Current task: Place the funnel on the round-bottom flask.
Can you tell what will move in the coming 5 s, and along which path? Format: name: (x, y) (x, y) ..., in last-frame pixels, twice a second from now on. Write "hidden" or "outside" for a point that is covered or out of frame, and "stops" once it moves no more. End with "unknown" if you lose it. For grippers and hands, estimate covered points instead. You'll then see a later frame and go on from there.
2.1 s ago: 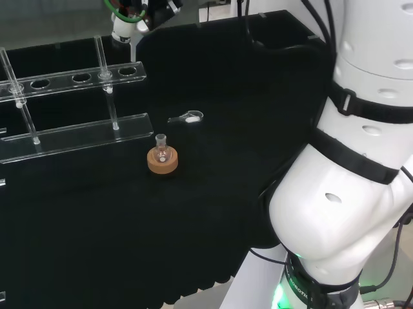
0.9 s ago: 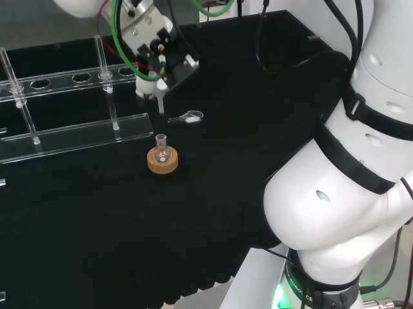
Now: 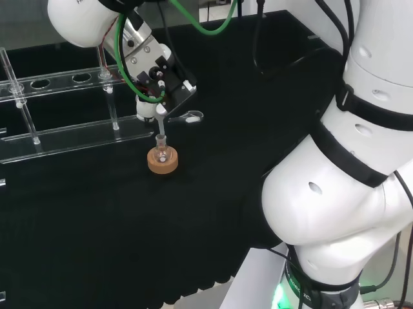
translucent plastic funnel: (158, 111) (155, 111) (155, 109) (157, 111) (157, 113) (157, 116) (159, 118) (160, 119) (162, 119) (163, 121) (163, 124)
robot's hand: (153, 105) (150, 105) (150, 105) (153, 105) (152, 107) (152, 110) (154, 112) (155, 115) (156, 113) (157, 115) (158, 116)

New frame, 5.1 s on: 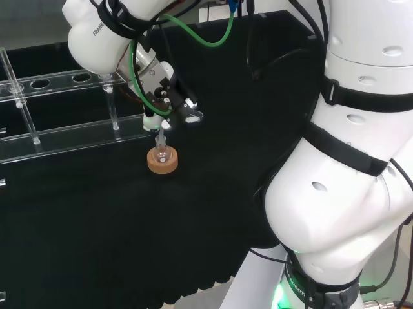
translucent plastic funnel: (163, 124) (163, 127) (163, 130) (164, 131) (162, 133) (160, 136) (161, 135) (162, 131) (164, 128) stops
robot's hand: (158, 116) (158, 120) (157, 121) (158, 122) (158, 121) (153, 125) (153, 122) (139, 121) (134, 110) (133, 96) (153, 71)

